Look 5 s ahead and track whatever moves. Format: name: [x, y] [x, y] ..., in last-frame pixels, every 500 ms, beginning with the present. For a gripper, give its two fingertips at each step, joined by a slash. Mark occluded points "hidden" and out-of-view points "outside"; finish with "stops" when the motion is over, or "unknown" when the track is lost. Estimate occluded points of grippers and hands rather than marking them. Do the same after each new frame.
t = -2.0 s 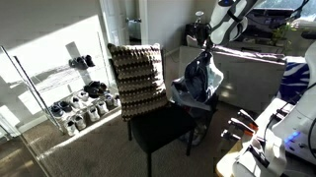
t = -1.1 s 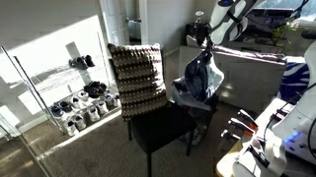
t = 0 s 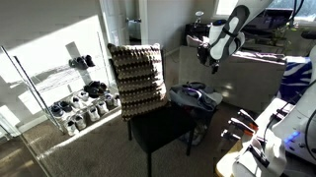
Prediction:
gripper: [213, 72]/[211, 65] [219, 94]/[215, 89] [217, 99]/[215, 95] [208, 88]/[206, 82] [204, 87]/[203, 85] [205, 91]/[205, 91] [205, 102]/[205, 102] [207, 105]/[207, 105] [214, 110]/[214, 110] [208, 103]/[208, 103] [203, 89]/[203, 89]

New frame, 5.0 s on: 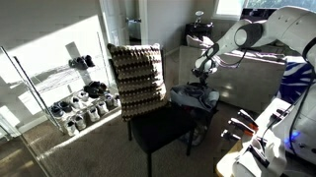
gripper: [203, 89]/[203, 89] [200, 88]/[200, 88] [205, 89]/[205, 88] [211, 86]/[211, 86] [215, 83]/[215, 83] [214, 81]/[214, 81] [215, 80]/[214, 79] [216, 80]/[213, 78] [217, 80]/[213, 77] [226, 73]/[218, 67] [227, 71]/[219, 64]

